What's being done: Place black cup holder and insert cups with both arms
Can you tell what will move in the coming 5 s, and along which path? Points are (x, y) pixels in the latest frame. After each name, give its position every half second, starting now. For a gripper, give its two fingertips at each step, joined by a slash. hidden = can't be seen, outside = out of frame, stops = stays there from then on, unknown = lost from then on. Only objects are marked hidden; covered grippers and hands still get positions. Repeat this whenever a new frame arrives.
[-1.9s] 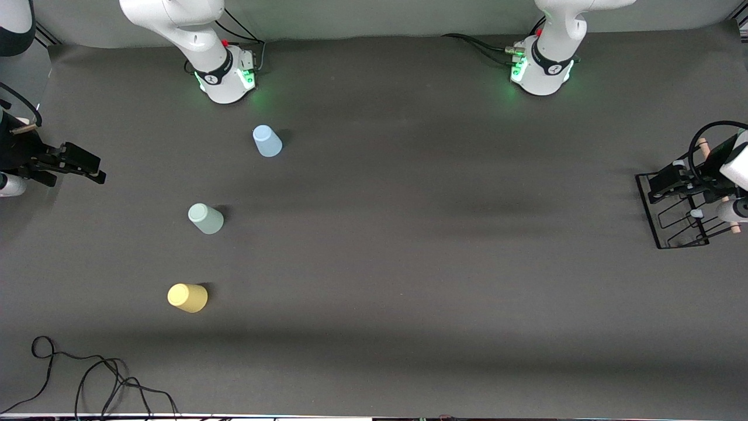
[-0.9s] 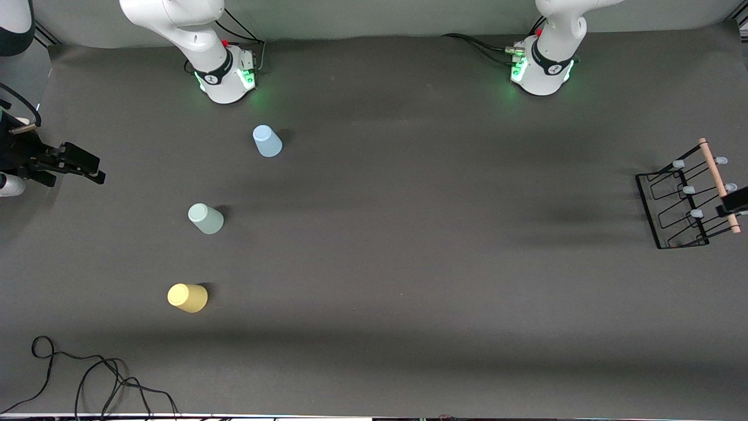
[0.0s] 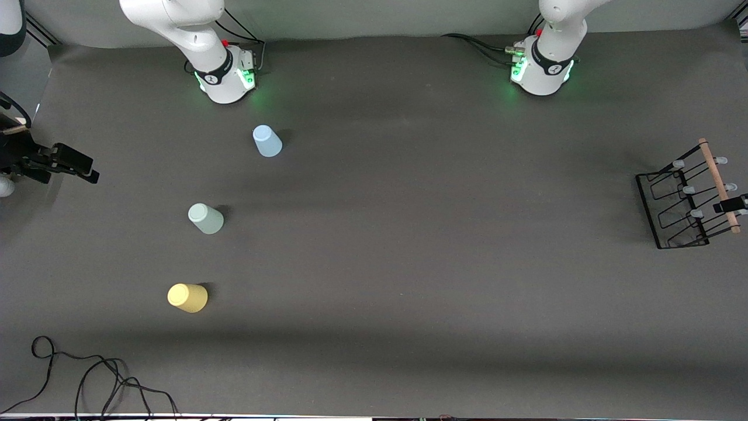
black wire cup holder with wooden handle: (686, 201) (686, 201) (690, 201) (681, 214) (640, 227) (574, 223) (504, 217) (421, 212) (373, 212) (365, 208) (361, 210)
robot's left gripper: (718, 208)/(746, 202) (718, 196)/(742, 192) (721, 193)/(730, 192) (712, 205)/(718, 205) (677, 219)/(684, 220) (602, 215)/(609, 216) (519, 209)/(525, 209) (424, 202)/(430, 202) (366, 201)/(372, 200) (359, 199)/(364, 198) (347, 207)/(367, 207)
robot's right gripper: (51, 179)/(95, 179) (59, 173)/(103, 173) (64, 172)/(108, 171) (63, 172)/(107, 170) (62, 171)/(107, 170) (62, 171)/(107, 170) (62, 171)/(107, 170) (62, 171)/(106, 170) (62, 171)/(106, 170) (62, 171)/(106, 170) (71, 173)/(114, 172)

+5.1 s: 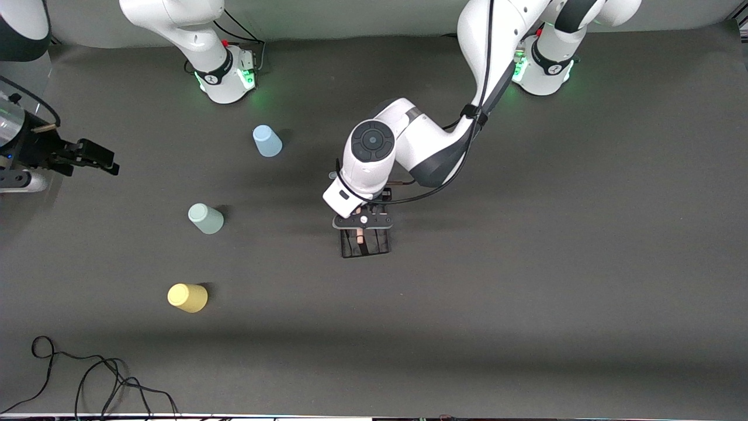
pale green cup: (206, 218) (206, 218) (206, 218) (206, 218) (203, 219) (195, 219) (216, 186) (286, 155) (318, 163) (329, 173) (335, 182)
robot's left gripper: (345, 207)/(368, 207) (412, 194)/(454, 190) (535, 216)/(580, 212) (622, 213)/(668, 208) (642, 187)/(690, 183) (641, 184)/(690, 183) (653, 178)/(702, 178) (668, 178)/(717, 177) stops
robot's right gripper: (74, 171)/(116, 171) (105, 149)/(144, 146) (147, 194)/(181, 191) (170, 212)/(201, 209) (183, 211)/(210, 209) (181, 212)/(201, 211) (188, 173)/(210, 179) (285, 130)/(303, 145) (318, 145)/(333, 160) (325, 156)/(340, 171) (328, 164)/(343, 180)

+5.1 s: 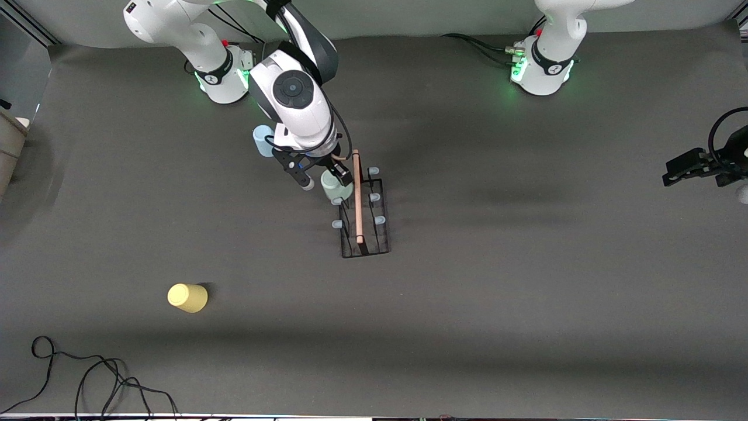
yellow cup: (188, 297) (188, 297) (188, 297) (188, 297) (188, 297) (189, 297) (190, 297) (187, 294) (186, 266) (266, 223) (318, 219)
robot's left gripper: (667, 182)/(716, 182) (652, 184)/(701, 185) stops
robot's right gripper: (325, 163)/(343, 182) (294, 152)/(319, 178) (186, 210)/(222, 222) (139, 260)/(177, 258) (145, 288)/(180, 283) (165, 302)/(197, 297) (172, 298)/(200, 294) (174, 295)/(196, 291) (171, 261)/(196, 264) (257, 210)/(277, 227) (311, 205)/(326, 226)

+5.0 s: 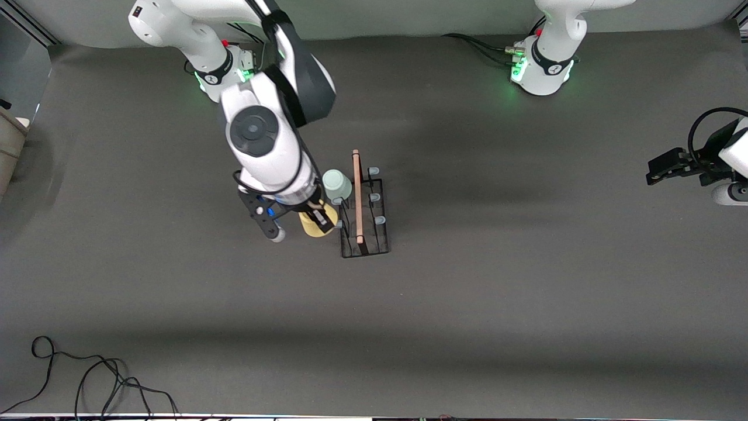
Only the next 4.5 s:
yellow cup: (318, 219) (327, 227) (334, 233) (338, 234) stops
robot's left gripper: (650, 180)/(700, 181) (650, 181)/(699, 181) (650, 181)/(699, 181) (649, 181)/(699, 182) (649, 181)/(699, 182) (648, 181)/(697, 182) (652, 180)/(703, 181) (656, 179)/(708, 180) (660, 179)/(712, 179) (663, 180)/(715, 179)
robot's right gripper: (310, 205)/(325, 225) (319, 217)/(333, 237) (327, 219)/(341, 238) (328, 219)/(344, 242) (318, 203)/(338, 231) (252, 167)/(285, 191) (119, 154)/(163, 162) (47, 160)/(93, 158) (43, 168)/(89, 165) (46, 173)/(92, 170)

